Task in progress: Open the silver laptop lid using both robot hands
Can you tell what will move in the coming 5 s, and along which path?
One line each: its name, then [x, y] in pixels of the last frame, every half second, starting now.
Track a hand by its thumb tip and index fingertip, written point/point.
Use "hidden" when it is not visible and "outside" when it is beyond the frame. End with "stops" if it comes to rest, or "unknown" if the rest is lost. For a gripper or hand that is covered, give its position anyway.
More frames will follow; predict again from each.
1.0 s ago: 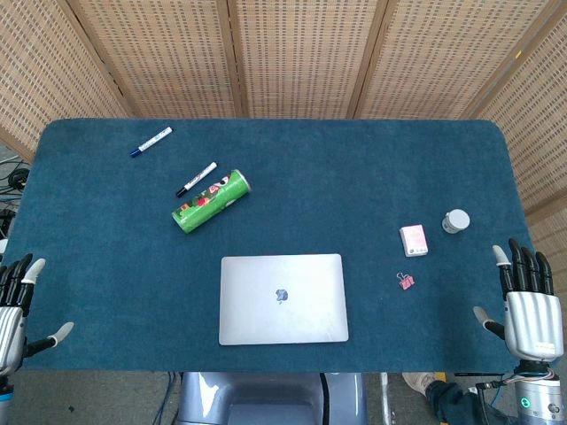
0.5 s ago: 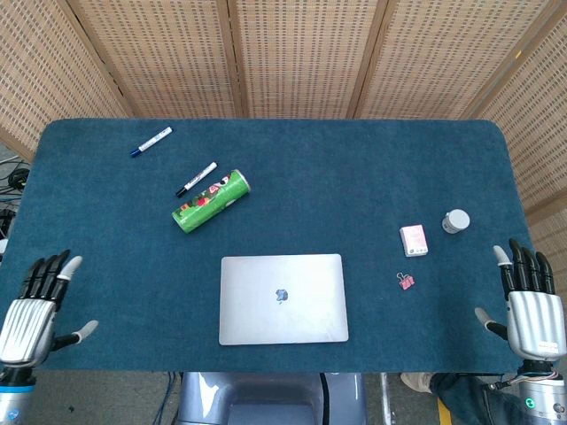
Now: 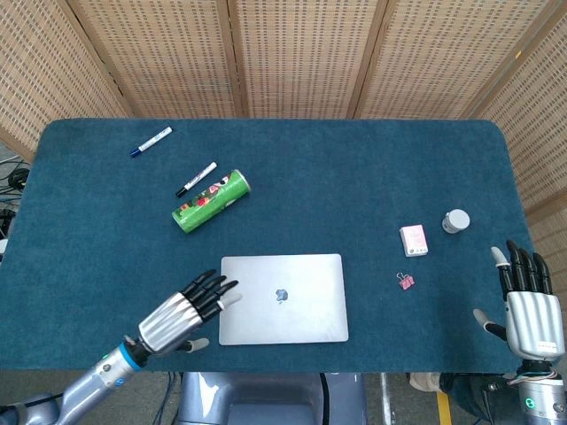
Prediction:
silver laptop: [283, 299] [283, 299] [283, 299] [283, 299] [283, 299] [286, 288] [289, 273] [291, 267] stops
left robot hand: [206, 342]/[239, 297] [257, 349]/[303, 320] [270, 351]/[317, 324] [277, 348]/[323, 321] [282, 346]/[327, 319] [287, 336]/[325, 313] [292, 315]/[328, 291] [297, 300]/[334, 275] [295, 290]/[331, 264] [293, 286]/[330, 261] [289, 284]/[325, 257]
right robot hand: [476, 312]/[494, 249] [474, 313]/[493, 251] [473, 314]/[492, 251] [476, 314]/[494, 251] [476, 314]/[495, 251] [475, 314]/[494, 251] [467, 319]/[481, 257] [438, 328]/[430, 279] [396, 323]/[371, 300] [367, 322]/[345, 301] [361, 320]/[340, 299]

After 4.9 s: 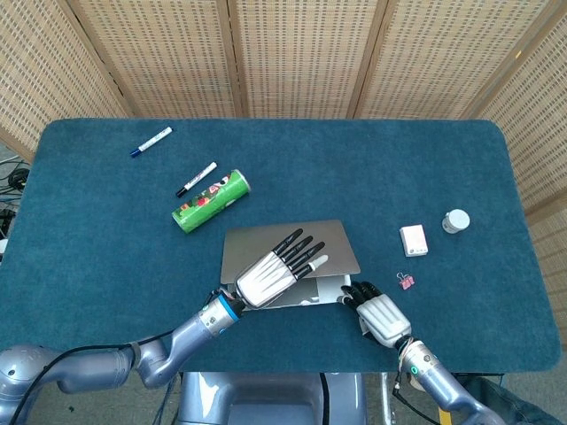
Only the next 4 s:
silver laptop: [288, 266] [288, 266] [288, 265] [288, 262] [287, 249] [286, 242] stops
left robot hand: [290, 284]/[326, 258] [285, 280]/[321, 253] [273, 262]/[305, 232] [253, 230]/[280, 196] [231, 208]/[251, 168] [217, 184]/[229, 149] [168, 176]/[167, 135] [82, 220]/[62, 152] [58, 267]/[28, 200]
right robot hand: [361, 321]/[339, 299] [361, 320]/[340, 298] [363, 319]/[341, 298] [364, 319]/[343, 298] [365, 319]/[344, 298] [365, 319]/[344, 296] [379, 302]/[359, 276] [413, 283]/[408, 242] [432, 290]/[445, 230]

